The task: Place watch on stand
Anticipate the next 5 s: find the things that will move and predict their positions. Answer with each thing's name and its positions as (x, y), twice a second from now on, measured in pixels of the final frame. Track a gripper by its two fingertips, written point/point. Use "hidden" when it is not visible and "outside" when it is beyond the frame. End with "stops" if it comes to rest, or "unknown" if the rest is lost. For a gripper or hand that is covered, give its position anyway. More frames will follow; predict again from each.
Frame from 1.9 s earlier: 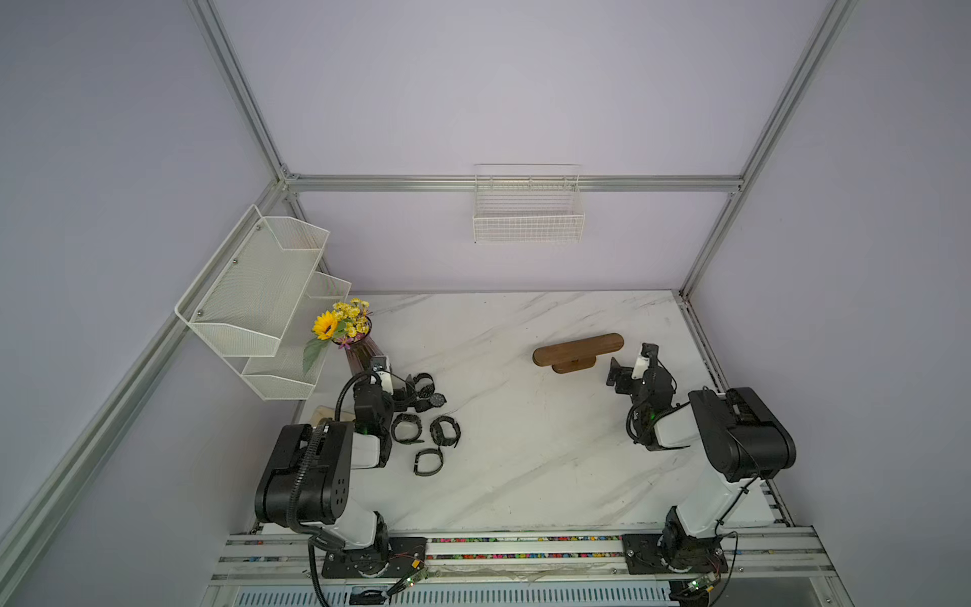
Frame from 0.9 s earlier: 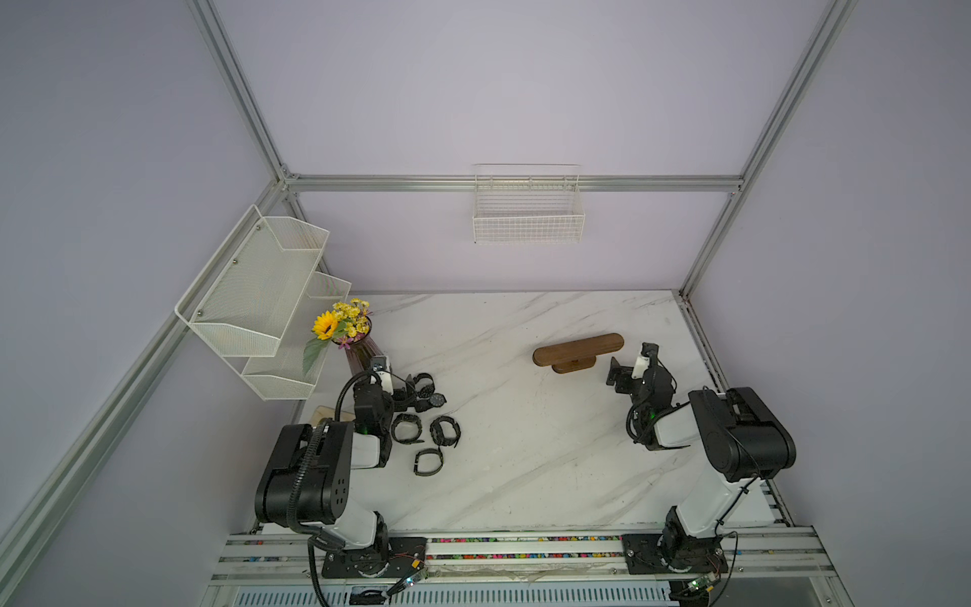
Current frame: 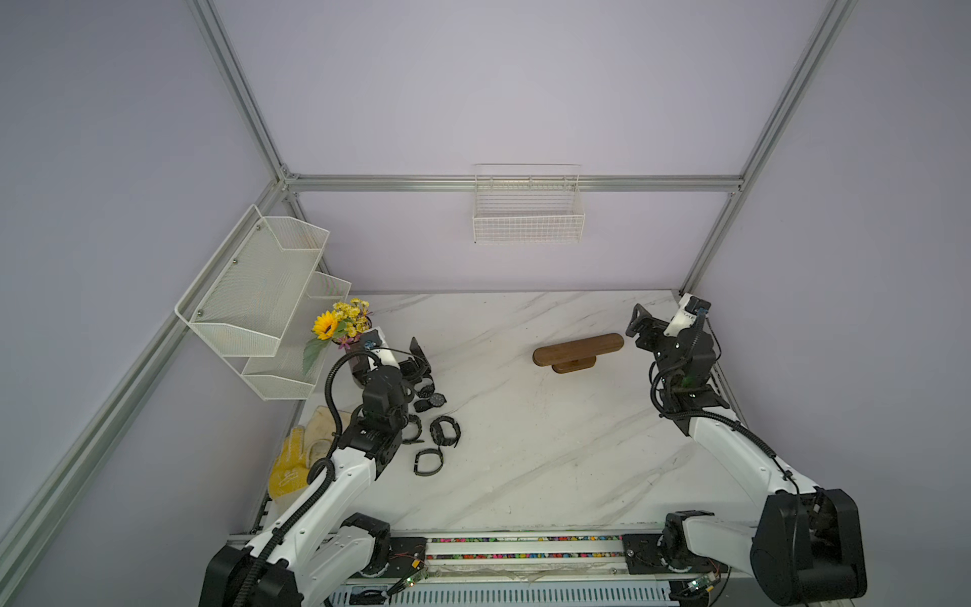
wooden watch stand: (577, 352) (577, 352) (577, 352) (571, 354) (558, 362) (542, 375) (532, 384) stops
robot's left gripper: (374, 353)/(415, 340) (454, 347)/(486, 339) (521, 361)/(551, 356) (532, 358)/(556, 353) (520, 361)/(543, 355) (503, 364)/(527, 358) (490, 371)/(517, 365) (465, 371)/(498, 365) (406, 400)/(445, 389) (344, 411)/(384, 386) (339, 415)/(379, 389)
robot's right gripper: (637, 306)/(671, 318) (618, 314)/(645, 330) (603, 322)/(627, 338) (587, 329)/(611, 341) (572, 339)/(597, 349) (563, 360)/(590, 371) (554, 374)/(582, 384) (565, 365)/(597, 376) (543, 379)/(577, 379) (453, 445)/(475, 431) (446, 452)/(458, 437)

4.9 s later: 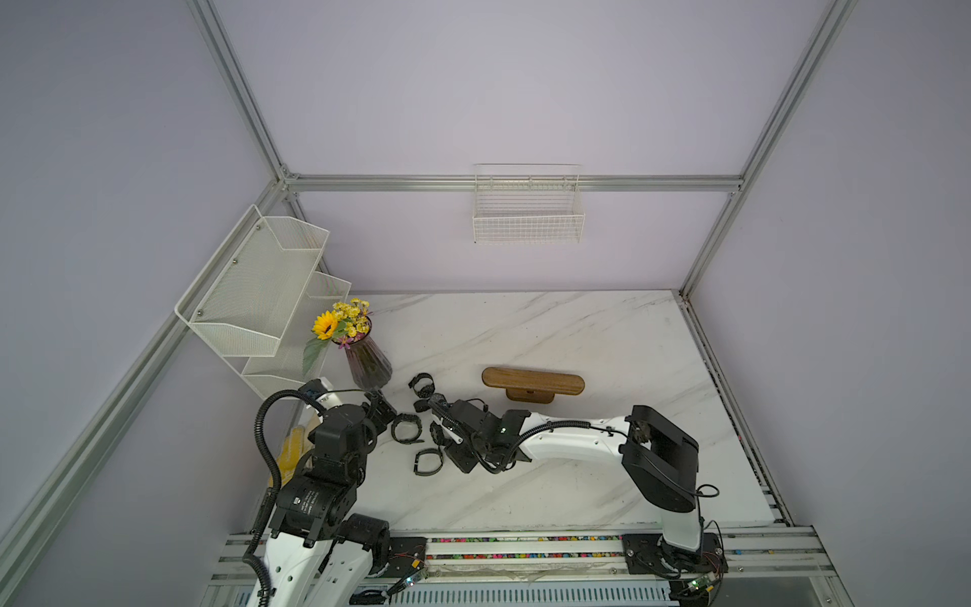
chunky black watch: (445, 431) (445, 431) (445, 431) (445, 431) (464, 422) (490, 398) (492, 383) (489, 383) (487, 388) (492, 395) (513, 399)
robot's left gripper: (339, 415)/(379, 389) (339, 417)/(379, 391) (339, 417)/(379, 391) (339, 417)/(379, 391) (346, 413)/(385, 389) (426, 390)/(456, 383) (473, 390)/(498, 394) (481, 388)/(502, 392) (484, 386)/(499, 389) (487, 391)/(503, 399) (519, 398)/(527, 416)
robot's right gripper: (448, 455)/(461, 441) (443, 450)/(451, 437) (443, 448)/(450, 436) (447, 445)/(449, 441) (465, 432)/(467, 429) (494, 410)/(495, 407) (491, 400)/(493, 398) (487, 404)/(488, 401) (485, 406)/(487, 403) (519, 394)/(538, 379) (538, 407)/(560, 385)

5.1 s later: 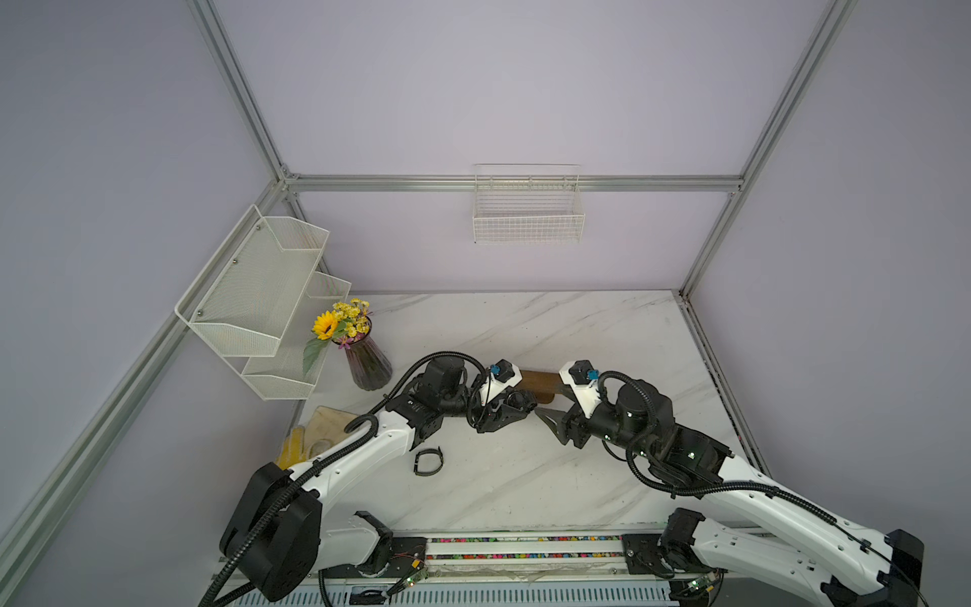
chunky black watch: (519, 401) (509, 415) (508, 420) (512, 416) (520, 402) (532, 385) (532, 375) (532, 373) (527, 377) (519, 382) (512, 390)
robot's left gripper: (519, 396)/(525, 415) (510, 408)/(510, 430) (511, 417)/(508, 439) (512, 420)/(510, 442) (514, 375)/(521, 414) (497, 364)/(518, 391) (516, 370)/(525, 386) (520, 377)/(527, 396) (524, 378)/(526, 381) (514, 377)/(516, 379) (504, 377)/(505, 379)
robot's right gripper: (535, 411)/(553, 389) (523, 429)/(533, 407) (516, 436)/(522, 415) (514, 438)/(517, 426) (529, 413)/(536, 403) (535, 393)/(544, 386) (533, 387)/(542, 379) (534, 384)/(543, 377) (528, 388)/(537, 381) (523, 404)/(547, 384) (509, 388)/(537, 368)

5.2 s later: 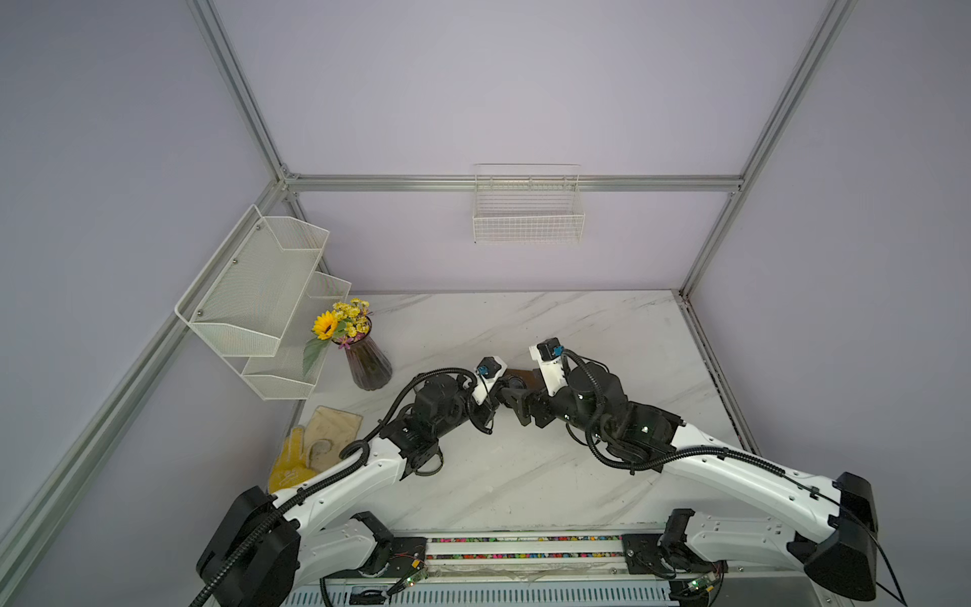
chunky black watch: (511, 393) (516, 402) (516, 405) (526, 398) (546, 388) (563, 388) (580, 388) stops
robot's left gripper: (504, 381)/(506, 382) (511, 391)/(512, 392) (512, 392)/(513, 394) (505, 384)/(516, 398) (485, 367)/(510, 390) (472, 367)/(502, 390) (471, 366)/(502, 388) (470, 370)/(500, 389) (468, 389)/(495, 398) (471, 397)/(493, 402) (478, 386)/(497, 390)
robot's right gripper: (504, 391)/(533, 373) (511, 398)/(535, 383) (509, 406)/(525, 394) (513, 403)/(530, 392) (553, 381)/(573, 376) (576, 382)/(597, 379) (581, 382)/(602, 380) (585, 381)/(606, 380) (581, 379)/(601, 378) stops

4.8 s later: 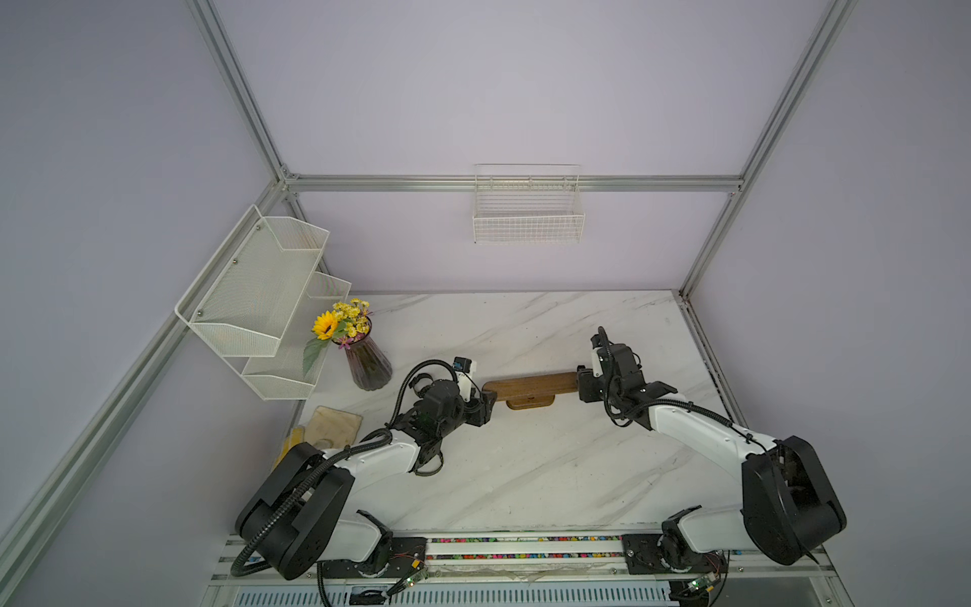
chunky black watch: (586, 382) (584, 384) (577, 385) (562, 387) (551, 390) stops
robot's left gripper: (475, 390)/(496, 395) (482, 389)/(499, 393) (488, 390)/(503, 394) (491, 389)/(505, 393) (492, 390)/(506, 394) (493, 389)/(506, 393) (493, 389)/(506, 393) (491, 388)/(507, 393) (462, 380)/(495, 386) (398, 416)/(438, 407) (404, 441)/(430, 437)
robot's right gripper: (577, 379)/(596, 377) (576, 381)/(596, 378) (569, 385)/(589, 382) (553, 384)/(572, 380) (541, 388)/(560, 384) (537, 388)/(557, 384) (536, 389)/(558, 384) (537, 386)/(565, 380) (569, 366)/(600, 365) (577, 377)/(609, 377) (573, 376)/(603, 377)

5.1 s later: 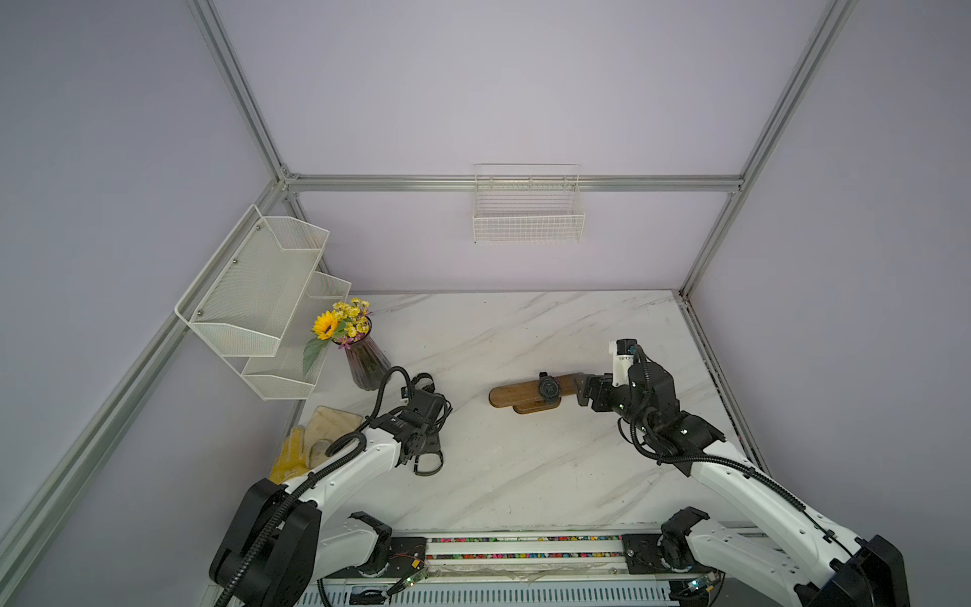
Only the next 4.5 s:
black round-faced watch: (431, 402) hidden hidden hidden hidden hidden (545, 393) stops
robot's left gripper: (405, 441)/(430, 437) (411, 427)/(429, 425) (418, 427)/(424, 426) (421, 422)/(423, 422) (468, 370)/(470, 370) (525, 386)/(526, 387) (541, 403)/(542, 404) (546, 410)/(546, 411) stops
robot's right gripper: (573, 376)/(603, 377) (570, 377)/(600, 376) (569, 378)/(599, 377) (568, 379)/(598, 378) (566, 373)/(593, 372) (558, 377)/(582, 377) (543, 377)/(566, 376) (536, 384)/(558, 384) (528, 389)/(549, 388) (531, 392)/(548, 390)

